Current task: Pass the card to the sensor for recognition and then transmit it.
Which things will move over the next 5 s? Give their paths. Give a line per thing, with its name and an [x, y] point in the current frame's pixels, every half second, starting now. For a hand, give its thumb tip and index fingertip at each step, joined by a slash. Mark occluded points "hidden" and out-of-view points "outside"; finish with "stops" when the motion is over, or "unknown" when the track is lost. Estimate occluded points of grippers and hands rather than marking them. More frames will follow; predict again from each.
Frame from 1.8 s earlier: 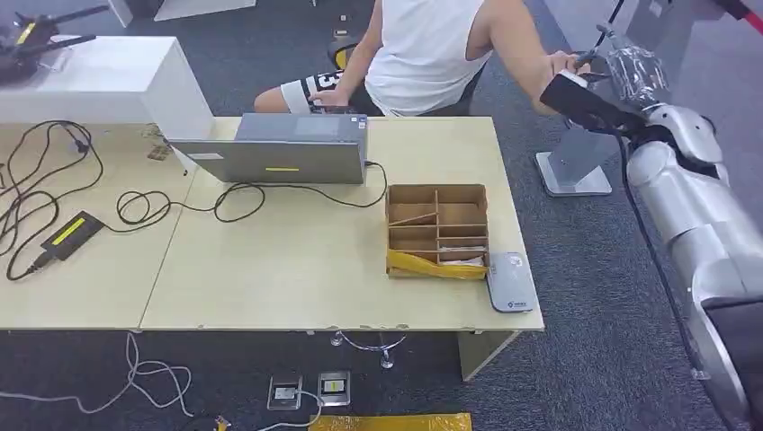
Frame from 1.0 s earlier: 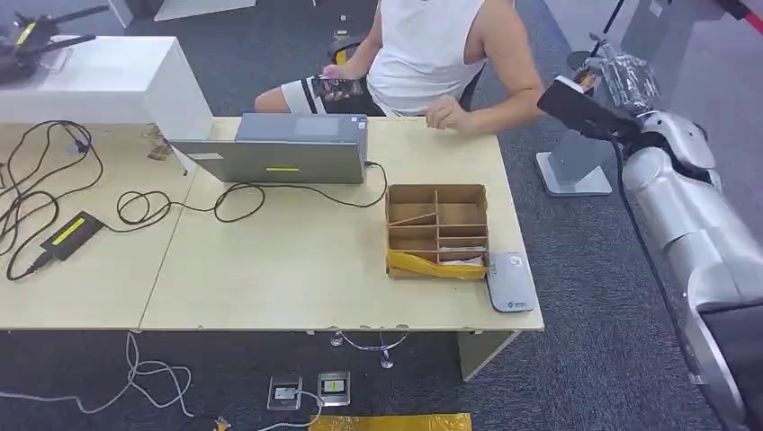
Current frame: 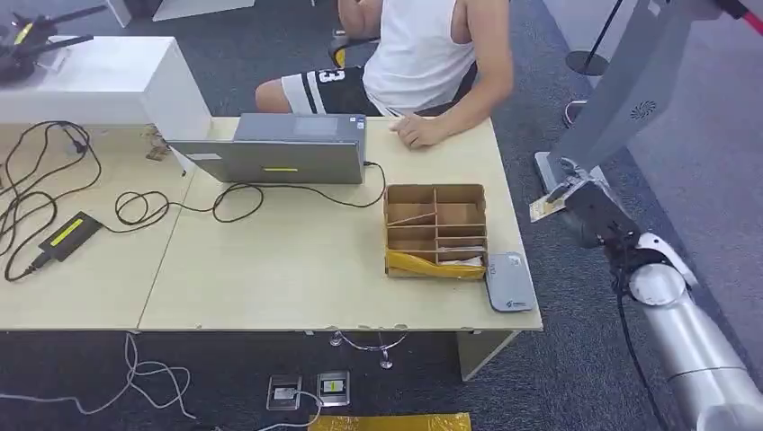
orange card: [547, 206] [538, 232] [528, 259] [521, 280] [553, 221] [583, 124] [556, 110] [530, 124] [471, 145] [452, 157] [449, 161]
right robot hand: [557, 212]/[554, 194] [545, 239]/[542, 221] [534, 265]/[530, 249] [525, 287]/[520, 270] [556, 228]/[551, 211] [585, 132]/[582, 112] [558, 118]/[550, 95] [534, 130]/[529, 111] [497, 138]/[511, 73] [445, 170]/[461, 93] [439, 229]/[451, 151]
human hand on the right: [392, 127]/[399, 135] [394, 128]/[401, 136] [396, 129]/[403, 137] [397, 130]/[404, 138] [398, 131]/[405, 139] [475, 108]/[474, 123] [524, 104]/[527, 115] [518, 124]/[529, 130] [478, 141]/[475, 152] [459, 154]/[455, 166] [453, 158]/[452, 170]

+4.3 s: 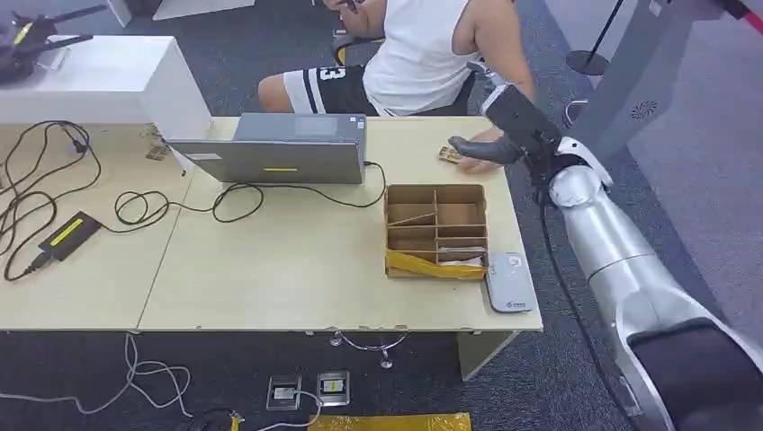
right robot hand: [449, 141]/[469, 64] [439, 214]/[451, 136] [440, 250]/[451, 174] [452, 262]/[464, 189] [468, 260]/[479, 191] [466, 265]/[472, 201] [455, 274]/[457, 210] [449, 279]/[449, 215] [455, 274]/[458, 211] [461, 270]/[466, 206] [461, 268]/[465, 208]

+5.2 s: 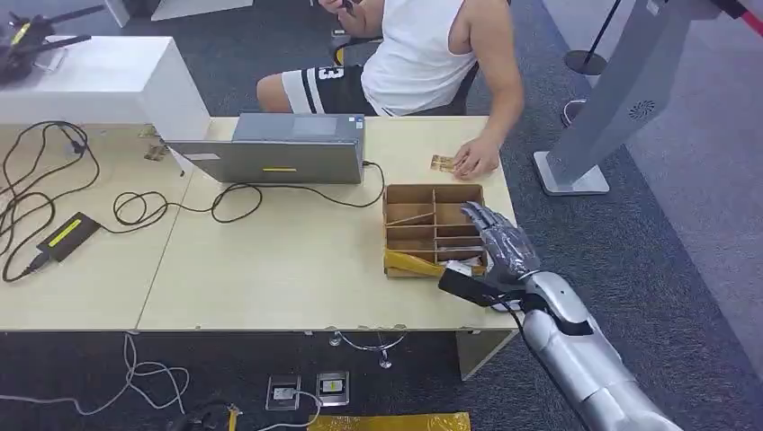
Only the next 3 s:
white card: [461, 250] [461, 250] [463, 257] [496, 183] [511, 161] [520, 152] [530, 143]
dark handheld device: [346, 4] [346, 4] [346, 4] [346, 4] [340, 5] [334, 7] [327, 9]
right robot hand: [459, 268]/[461, 210] [459, 267]/[464, 233] [459, 265]/[455, 249] [497, 192]/[498, 173] [512, 170]/[512, 149] [521, 161]/[520, 138] [531, 152]/[527, 126]
human hand on the right: [453, 161]/[455, 173] [453, 161]/[455, 173] [453, 161]/[455, 173] [453, 161]/[456, 172] [470, 154]/[478, 163] [492, 146]/[505, 153] [513, 137]/[531, 143]
human hand on the left: [335, 1]/[328, 6] [335, 1]/[328, 6] [335, 1]/[328, 6] [335, 1]/[328, 6] [331, 2]/[322, 7] [326, 2]/[315, 8] [322, 2]/[308, 9]

